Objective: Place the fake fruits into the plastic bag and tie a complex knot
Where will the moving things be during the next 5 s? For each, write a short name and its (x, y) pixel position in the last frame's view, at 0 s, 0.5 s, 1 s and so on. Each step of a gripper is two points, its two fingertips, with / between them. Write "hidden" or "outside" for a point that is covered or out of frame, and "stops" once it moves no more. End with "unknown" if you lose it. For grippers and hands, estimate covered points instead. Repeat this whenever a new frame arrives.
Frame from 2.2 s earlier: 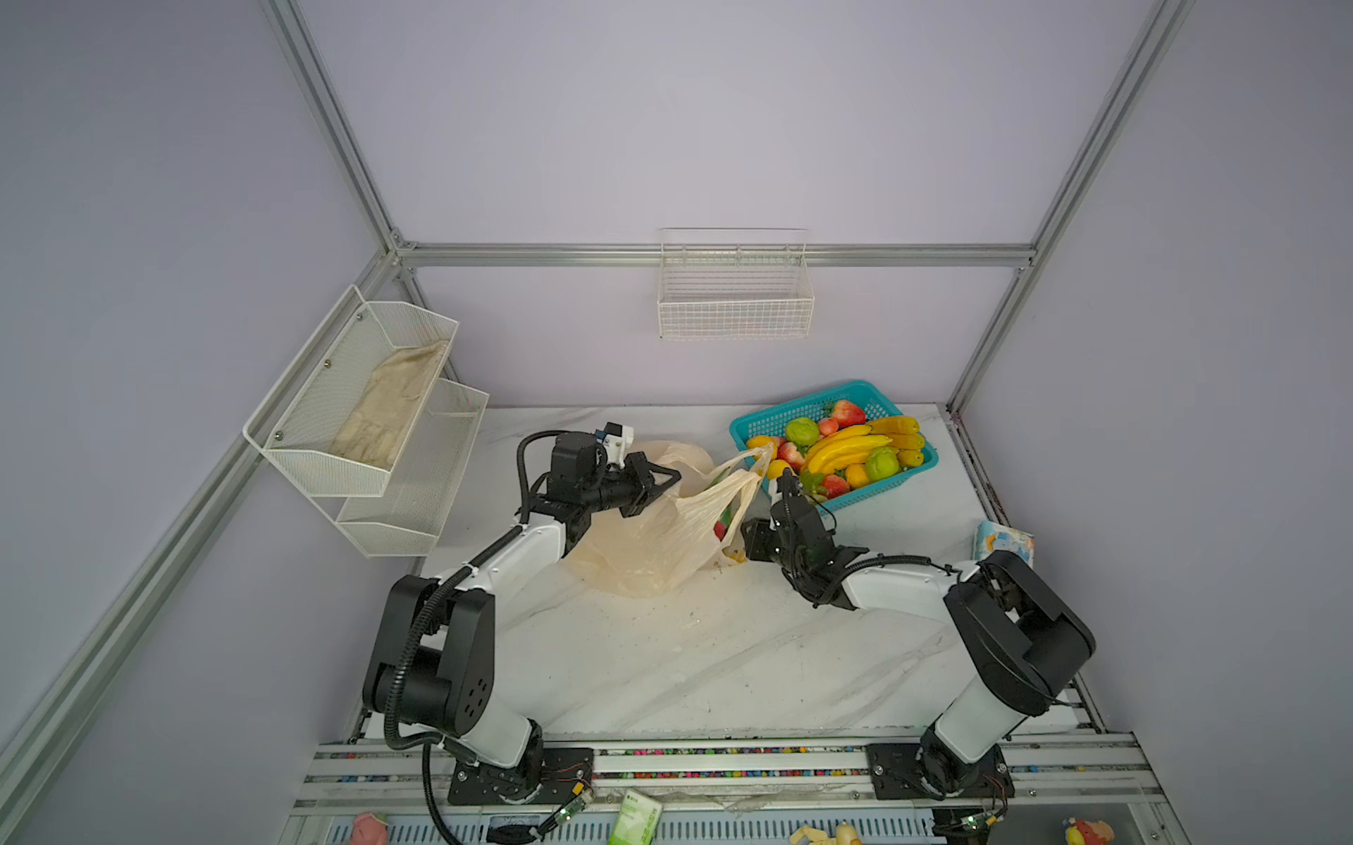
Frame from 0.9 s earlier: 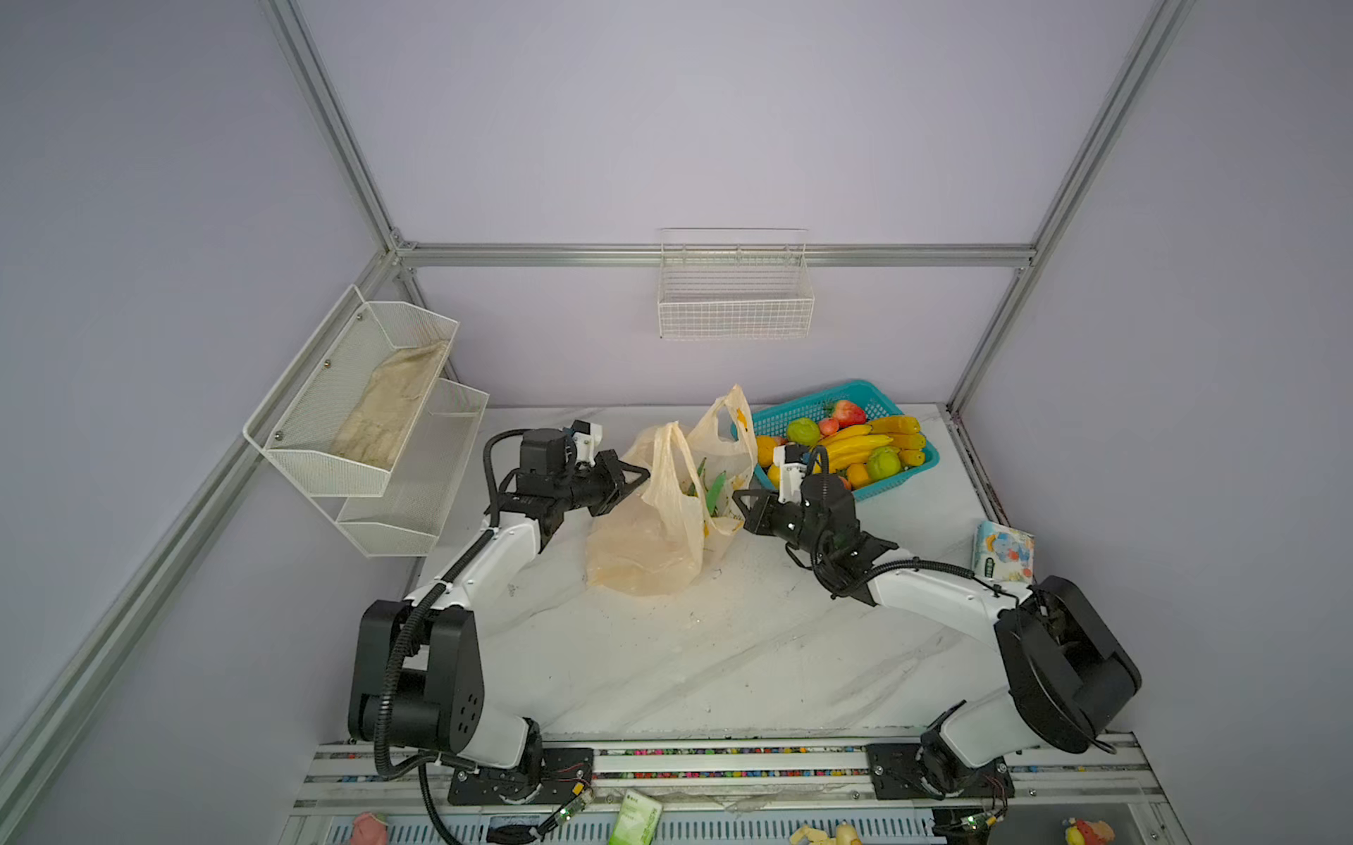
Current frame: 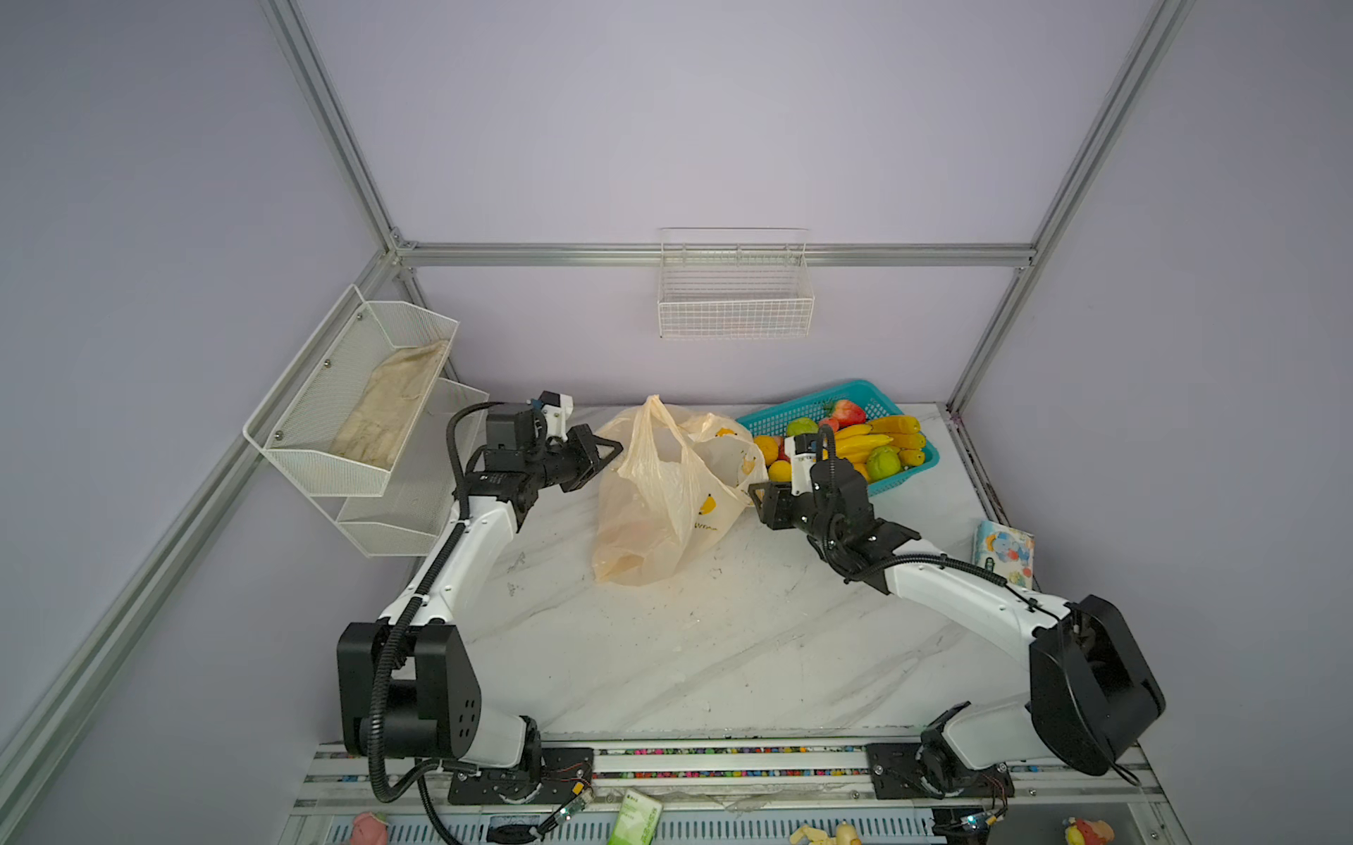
robot's right gripper: (752, 487)/(774, 486) (803, 434)/(837, 440) (791, 432)/(823, 435) (813, 400)/(842, 401) (819, 400)/(839, 399) (819, 400)/(831, 399) (823, 397)/(826, 396) (826, 398)/(827, 398) (834, 394)/(835, 393) (753, 418)/(755, 417) (691, 442)/(692, 441)

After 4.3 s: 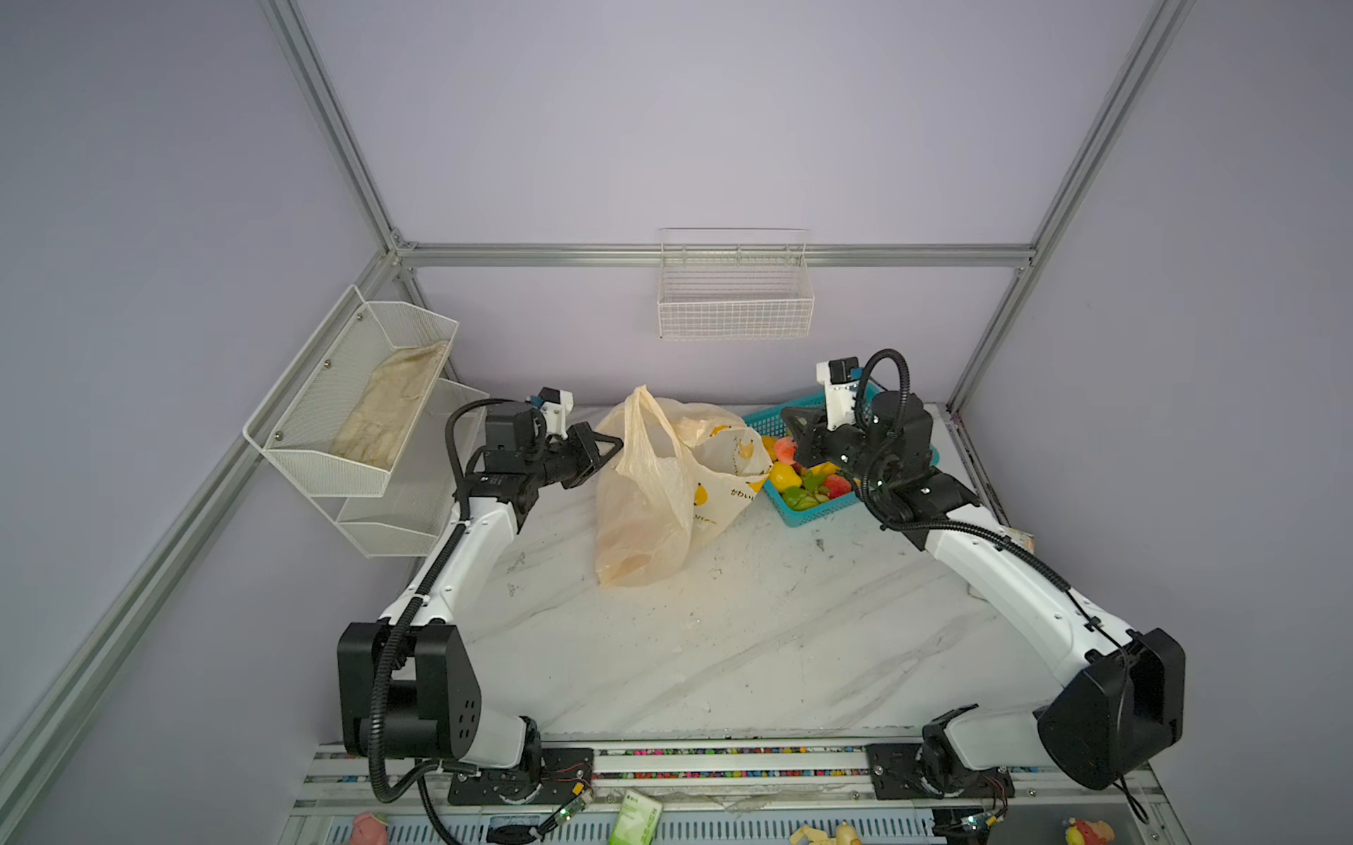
yellow fake lemon: (782, 475) hidden hidden hidden (782, 475) (782, 475) (784, 471) (790, 461) (785, 456) (744, 470) (700, 459)
robot's right gripper: (784, 411)/(786, 411) (716, 421)/(717, 421) (691, 456)/(695, 454) (719, 450)/(738, 443) (799, 424)/(823, 423) (793, 460)/(823, 460) (769, 469)/(797, 464) (774, 468)/(799, 463) (788, 443)/(815, 438) (733, 488)/(755, 471) (681, 462)/(704, 445)

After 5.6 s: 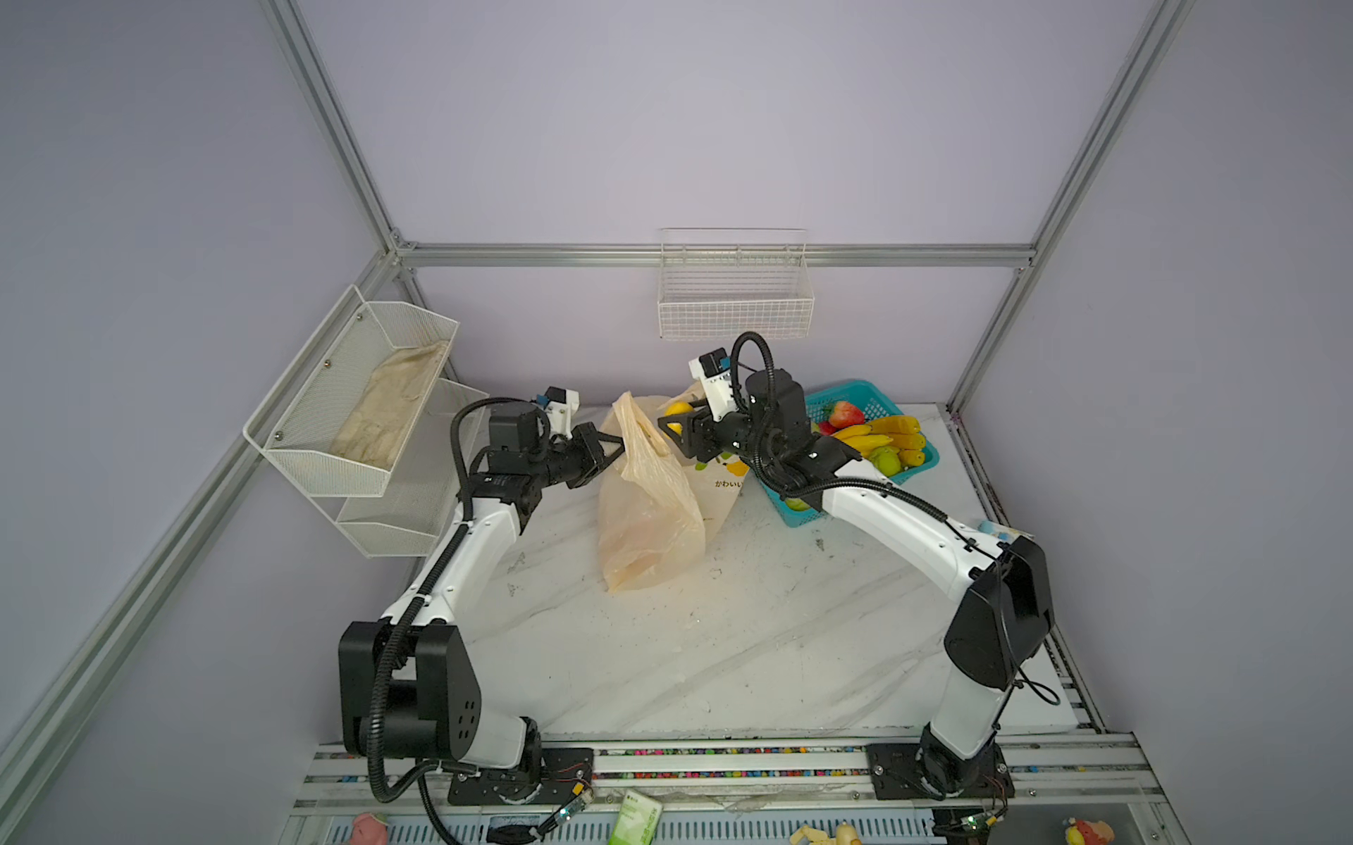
yellow fake lemon: (679, 418) (676, 418) (698, 444) hidden hidden hidden (699, 476) stops
robot's right gripper: (660, 421)/(683, 408) (658, 418)/(678, 407) (678, 453)/(697, 443) (682, 451)/(708, 438) (697, 452)/(720, 440) (709, 480)/(727, 468) (729, 491)/(746, 475) (808, 420)/(839, 423) (797, 437)/(815, 441) stops

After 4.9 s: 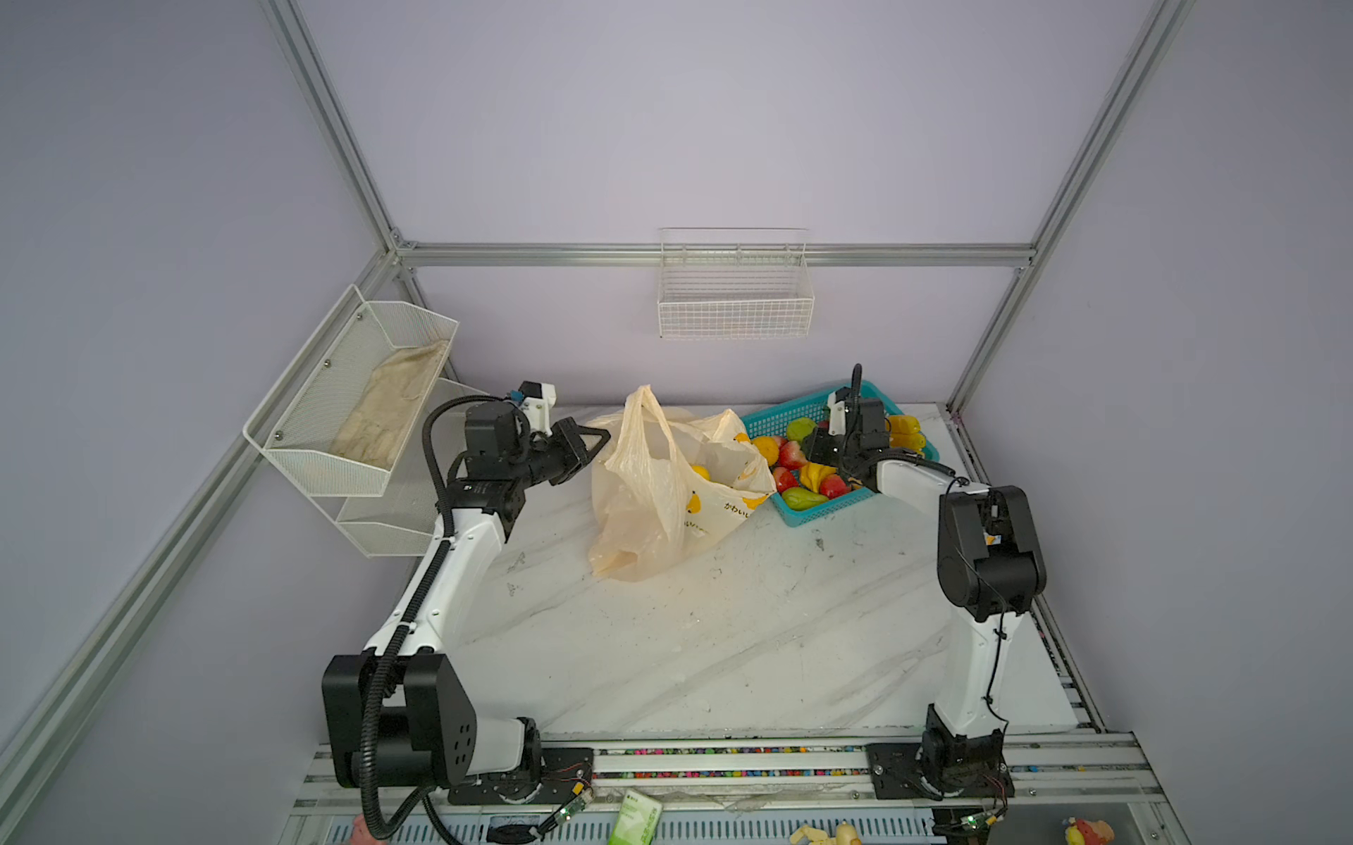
red and yellow fake peach: hidden hidden (820, 429) (802, 460) (732, 476) hidden hidden hidden hidden hidden hidden
robot's right gripper: (804, 440)/(812, 442) (806, 443)/(808, 443) (823, 428)/(825, 428) (841, 440)/(843, 440) (747, 470)/(749, 469) (727, 435)/(730, 434) (688, 481)/(693, 479) (698, 484)/(710, 476) (748, 494)/(758, 485) (786, 449)/(812, 453) (759, 441)/(790, 451)

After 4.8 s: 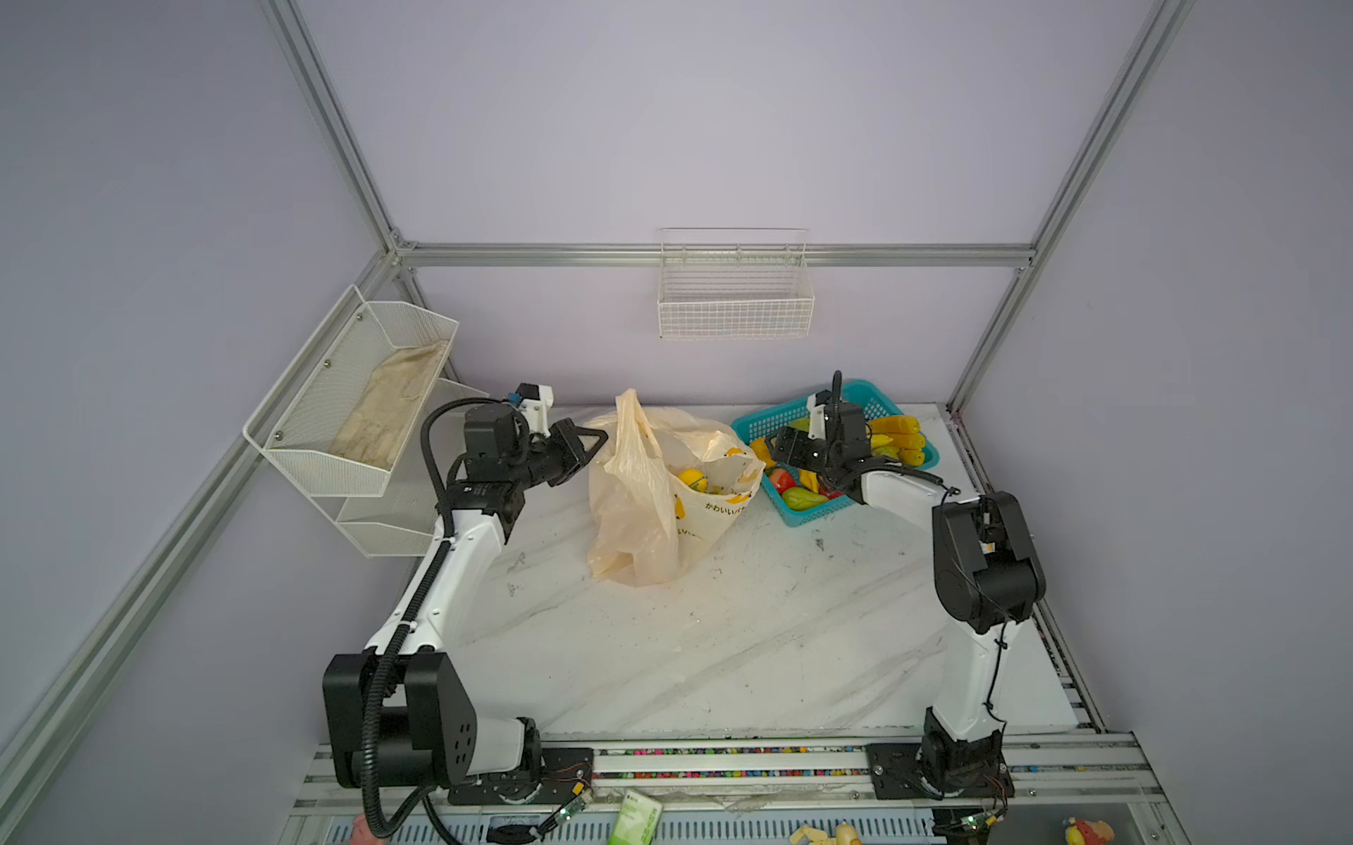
fake orange: (765, 450) hidden hidden (793, 442) (788, 475) (718, 517) (703, 447) (691, 471) hidden hidden hidden
robot's right gripper: (766, 439)/(796, 447) (750, 442)/(779, 451) (750, 446)/(771, 453) (774, 427)/(796, 432) (796, 469)/(817, 468) (709, 519)/(721, 501) (690, 444)/(713, 440) (675, 472)/(701, 467) (693, 470)/(718, 460) (739, 517)/(760, 504) (789, 436)/(829, 438)

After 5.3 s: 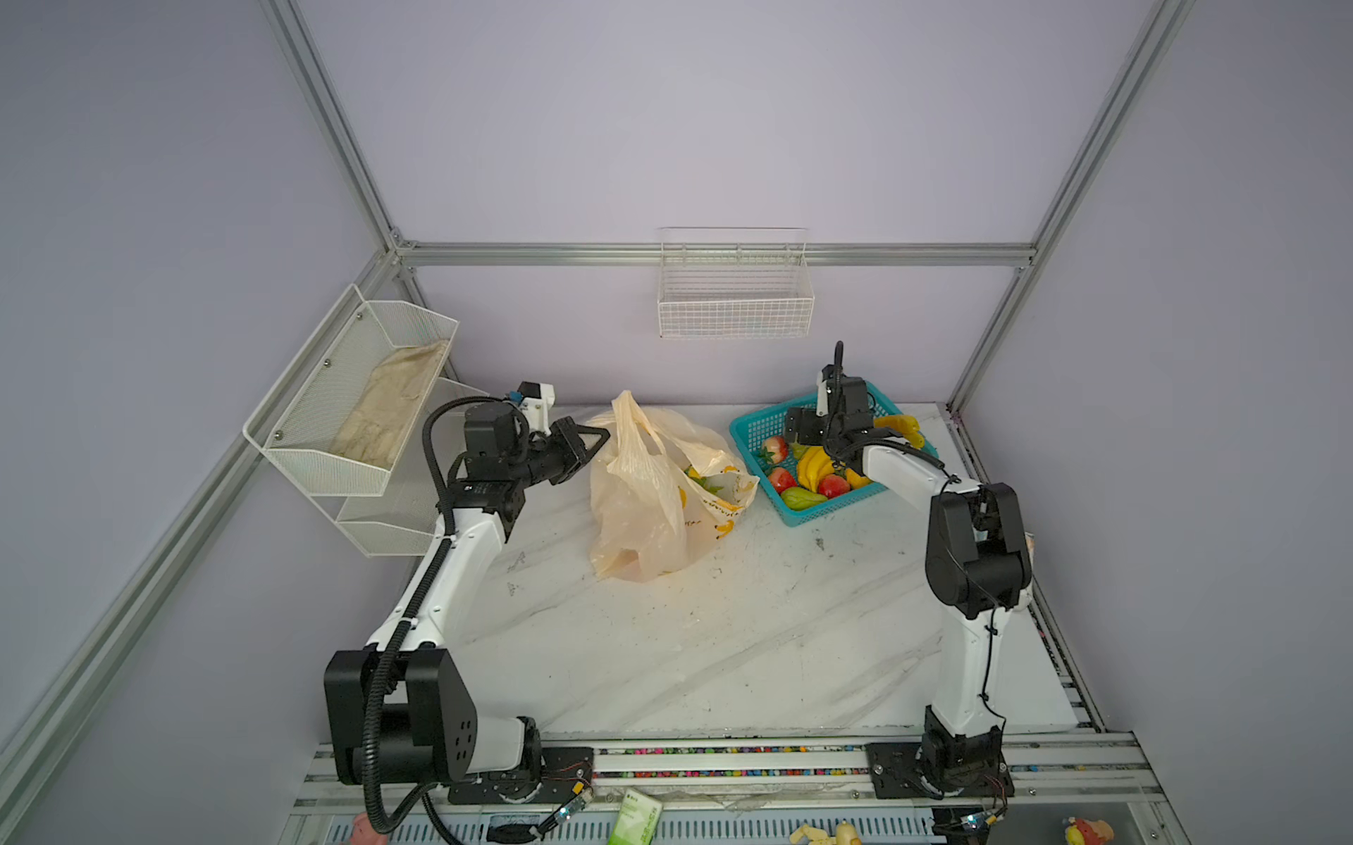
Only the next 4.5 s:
round green fake fruit: hidden hidden hidden hidden hidden (725, 501) (706, 442) hidden hidden hidden
robot's right gripper: (784, 419)/(827, 421) (782, 429)/(821, 425) (782, 431)/(812, 426) (794, 414)/(823, 414) (767, 502)/(790, 493) (699, 484)/(722, 468) (686, 439)/(716, 434) (671, 480)/(709, 461) (708, 526)/(738, 493) (701, 467)/(746, 430)

